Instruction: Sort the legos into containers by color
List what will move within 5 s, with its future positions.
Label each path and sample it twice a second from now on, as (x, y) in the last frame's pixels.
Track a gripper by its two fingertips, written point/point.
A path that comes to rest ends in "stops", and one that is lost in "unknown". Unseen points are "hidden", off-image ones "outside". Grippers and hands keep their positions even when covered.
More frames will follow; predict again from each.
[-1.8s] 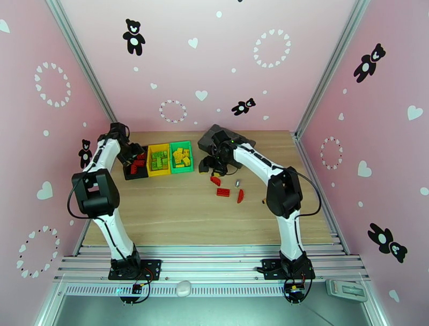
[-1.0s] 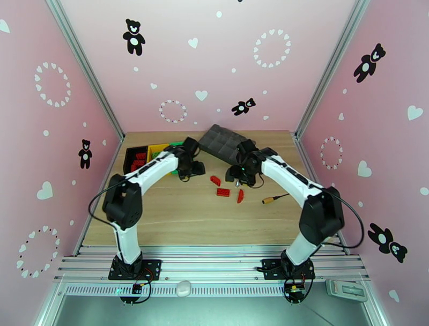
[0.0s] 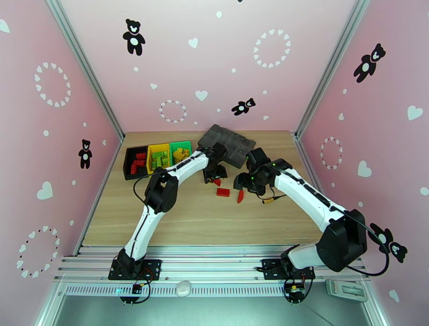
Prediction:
red sloped lego brick: (215, 180) hidden hidden hidden (134, 167) stops
left gripper: (209, 182)/(222, 179) (189, 175)/(200, 172) (168, 168)/(179, 165) (149, 163)/(159, 159) (135, 165)/(145, 158) (139, 166)/(151, 159) (167, 171)/(180, 168) (210, 182)/(226, 182) (229, 191)/(243, 193) (234, 196)/(245, 198) (235, 194)/(243, 195)
right gripper: (237, 186)/(251, 192) (223, 182)/(237, 187) (210, 178)/(224, 182) (198, 174)/(212, 178) (194, 172)/(207, 176) (196, 173)/(210, 177) (214, 178)/(228, 183) (250, 184)/(264, 193) (260, 193)/(273, 202) (262, 200)/(274, 208) (258, 199)/(271, 207)

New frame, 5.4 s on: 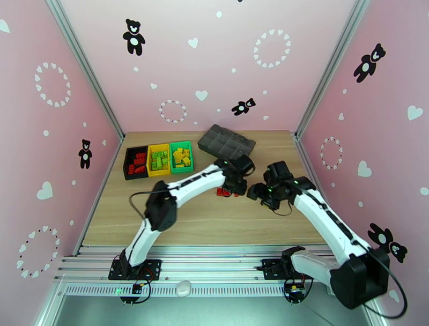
red curved lego brick: (237, 191) hidden (137, 160) (137, 160) hidden hidden (137, 160) stops
left gripper: (233, 191)/(241, 192) (183, 171)/(191, 170) (145, 162)/(152, 159) (129, 158)/(138, 151) (141, 161)/(154, 154) (166, 171)/(181, 167) (197, 183)/(213, 182) (215, 191)/(232, 193) (217, 193)/(230, 194) (211, 184)/(224, 184) (206, 175)/(218, 175)
right gripper: (251, 196)/(264, 205) (212, 178)/(226, 182) (188, 172)/(203, 175) (188, 169)/(202, 173) (202, 170)/(215, 175) (219, 176)/(233, 180) (237, 184)/(252, 190) (246, 190)/(261, 195) (247, 191)/(261, 197) (238, 186)/(252, 192) (229, 181)/(243, 187)

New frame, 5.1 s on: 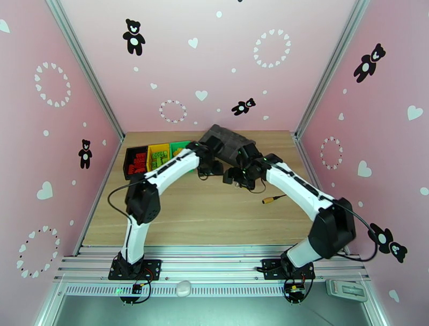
left gripper: (204, 173)/(217, 173) (166, 166)/(178, 162) (133, 168)/(143, 161) (127, 166)/(139, 154) (128, 161)/(143, 152) (128, 157)/(147, 149) (125, 156)/(148, 148) (118, 167)/(144, 158) (122, 183)/(147, 177) (128, 180)/(152, 175) (128, 180)/(152, 176)
right gripper: (227, 180)/(241, 186) (198, 166)/(212, 170) (184, 171)/(198, 175) (184, 167)/(198, 172) (204, 163)/(220, 167) (224, 159)/(242, 161) (240, 156)/(260, 157) (252, 161)/(275, 161) (266, 176)/(291, 177) (263, 181)/(286, 182) (262, 182)/(285, 183)

